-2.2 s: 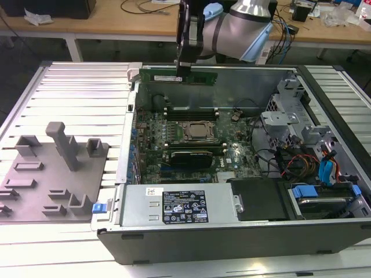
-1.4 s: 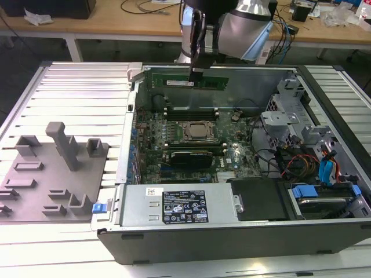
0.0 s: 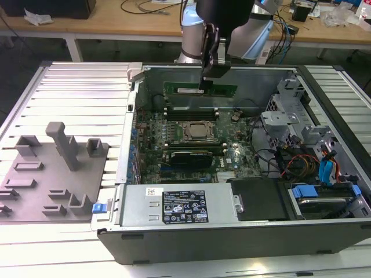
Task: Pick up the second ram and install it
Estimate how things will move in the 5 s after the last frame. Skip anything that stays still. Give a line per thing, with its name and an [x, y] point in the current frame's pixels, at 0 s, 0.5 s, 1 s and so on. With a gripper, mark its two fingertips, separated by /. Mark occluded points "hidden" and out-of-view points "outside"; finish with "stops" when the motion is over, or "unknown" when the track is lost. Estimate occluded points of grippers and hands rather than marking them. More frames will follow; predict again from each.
green RAM stick: [200, 90] [203, 92] [205, 95] [207, 96] [208, 97] [209, 99] [211, 101] [212, 104] stops
robot gripper: [205, 90]/[205, 86] [208, 92]/[208, 89] [209, 95]/[209, 92] [212, 97]/[212, 93] [213, 97]/[213, 94] [215, 100]/[215, 96] [216, 102]/[216, 99] [217, 105]/[217, 101] stops

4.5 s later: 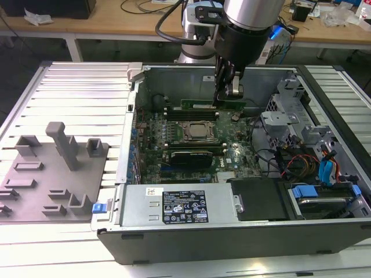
green RAM stick: [213, 105] [213, 105] [212, 108] [212, 111] [211, 113] [211, 114] [211, 116] [210, 117] [210, 119] [210, 121] [209, 123]
robot gripper: [218, 107]/[218, 103] [218, 107]/[218, 103] [218, 109]/[218, 106] [217, 112]/[217, 109] [217, 113]/[217, 110] [216, 115]/[216, 112] [216, 117]/[216, 114] [216, 119]/[216, 115] [215, 120]/[215, 117] [215, 122]/[215, 118] [214, 124]/[214, 121]

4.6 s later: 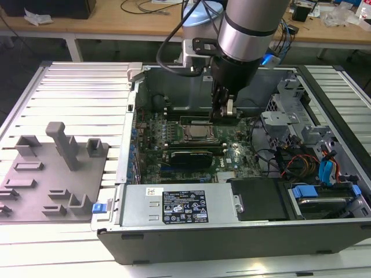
green RAM stick: [210, 121] [209, 123] [209, 125] [209, 127] [209, 128] [209, 129] [208, 130] [208, 131] [205, 133] [203, 136] [201, 138]
robot gripper: [214, 122]/[214, 119] [214, 125]/[214, 121] [214, 126]/[214, 123] [213, 128]/[213, 125] [213, 129]/[213, 126] [213, 130]/[213, 127] [212, 131]/[212, 128] [212, 132]/[212, 129] [209, 135]/[209, 131] [207, 137]/[207, 133] [205, 139]/[205, 135]

